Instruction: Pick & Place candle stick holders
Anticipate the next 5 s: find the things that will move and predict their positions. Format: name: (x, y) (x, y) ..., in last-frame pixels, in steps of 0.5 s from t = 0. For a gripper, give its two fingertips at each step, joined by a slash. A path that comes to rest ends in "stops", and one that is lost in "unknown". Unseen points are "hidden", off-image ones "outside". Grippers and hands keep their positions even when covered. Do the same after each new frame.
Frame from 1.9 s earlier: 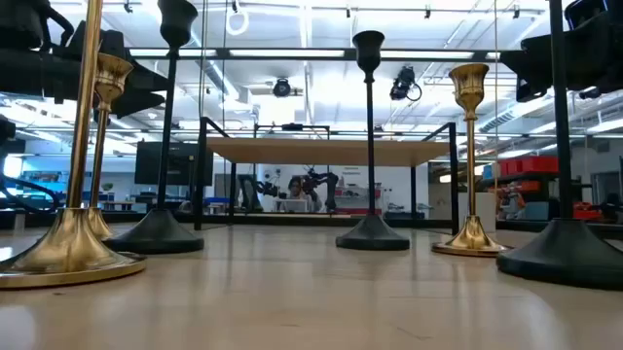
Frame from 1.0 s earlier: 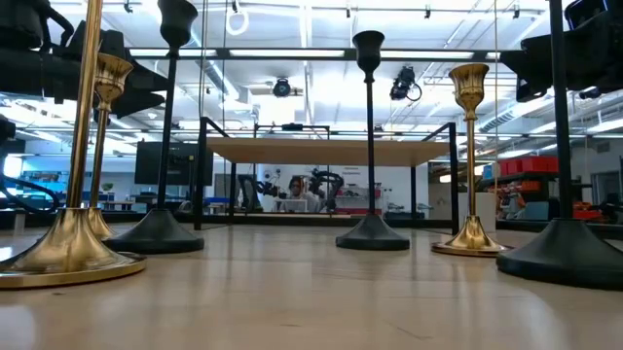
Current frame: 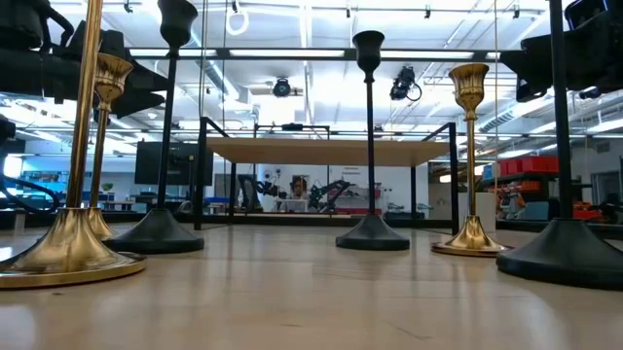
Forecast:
robot's right gripper: (515, 51)/(499, 61) (515, 51)/(499, 60) (515, 50)/(499, 58) (509, 47)/(494, 62) (510, 82)/(493, 98) (499, 116)/(480, 132) (497, 114)/(469, 137) (486, 110)/(456, 136) (467, 122)/(438, 145) (463, 116)/(435, 140) (463, 117)/(436, 139)

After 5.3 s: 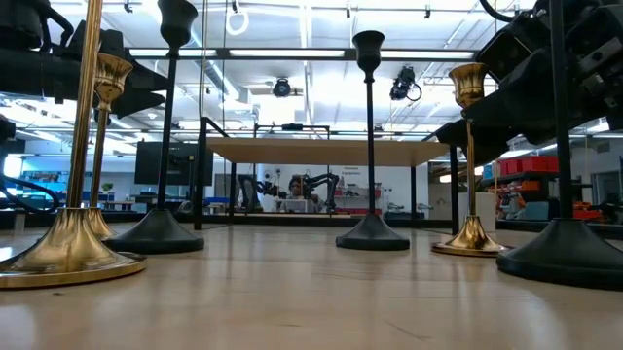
short gold candlestick holder: (471, 160) (470, 160) (470, 154) (460, 113) (437, 77) (419, 53) (413, 59) (402, 79) (396, 103) (394, 115) (394, 116)
robot's right gripper: (459, 120)/(439, 137) (449, 128)/(446, 130) (449, 126)/(447, 128) (442, 82)/(440, 84) (411, 36)/(409, 38) (404, 24)/(404, 25) (401, 46)/(402, 47) (391, 61)/(391, 62) (383, 86)/(384, 87) (383, 102)/(383, 103) (383, 102)/(383, 103)

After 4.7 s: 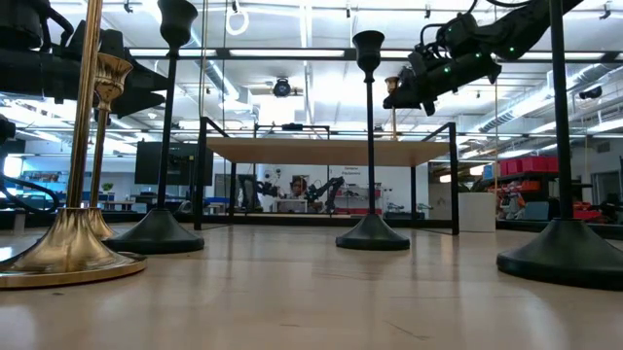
robot's right gripper: (383, 102)/(383, 103) (383, 104)/(384, 105) (381, 112)/(382, 114) (380, 110)/(383, 115) (389, 82)/(393, 90) (407, 46)/(410, 57) outside/(429, 18) outside outside/(498, 22) outside/(519, 29) outside/(534, 29)

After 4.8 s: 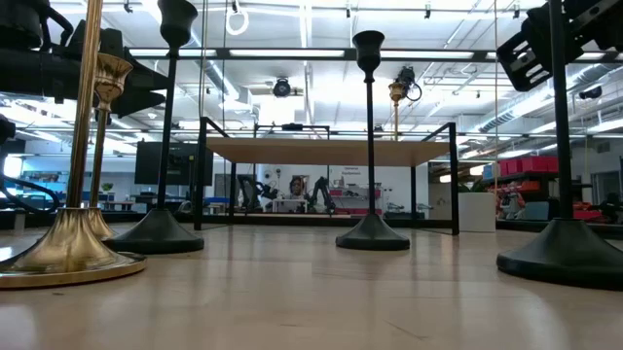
tall black candlestick holder: (562, 109) (562, 109) (562, 109) (562, 109) (562, 109) (562, 109) (584, 109) (588, 101) (521, 60) (454, 18) (401, 3)
robot's right gripper: outside/(531, 21) outside/(534, 29) (589, 0)/(514, 57) outside/(499, 46) outside/(499, 52) (567, 1)/(511, 44) (536, 21)/(533, 24) (529, 28)/(528, 29) outside outside outside

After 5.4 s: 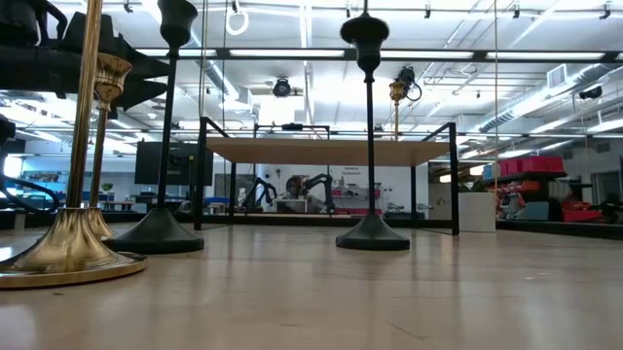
tall black candlestick holder: (365, 4) (319, 10) (311, 12) (312, 12) (313, 12) (314, 13) stops
robot's left gripper: (171, 87)/(175, 71) (170, 51)/(169, 31) (213, 15)/outside (271, 9)/outside (310, 2)/outside (323, 3)/outside outside outside outside outside (324, 5)/(324, 5)

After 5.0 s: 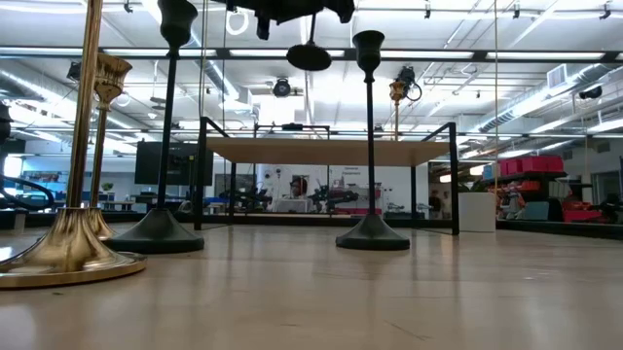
tall black candlestick holder: (313, 17) (301, 37) (288, 56) (274, 73) (261, 84) (255, 99) (258, 103) stops
robot's left gripper: (324, 5)/(324, 5) (315, 29)/(315, 29) (297, 57)/(297, 57) (282, 75)/(282, 75) (270, 87)/(270, 87) (263, 96)/(263, 96) (265, 104)/(265, 104) (265, 111)/(265, 111) (263, 115)/(265, 115) (261, 115)/(266, 113) (254, 108)/(265, 102)
robot's right gripper: outside outside/(322, 17) (347, 4)/(336, 31) outside/(340, 21) outside/(364, 16) outside/(374, 24) outside/(375, 7) stops

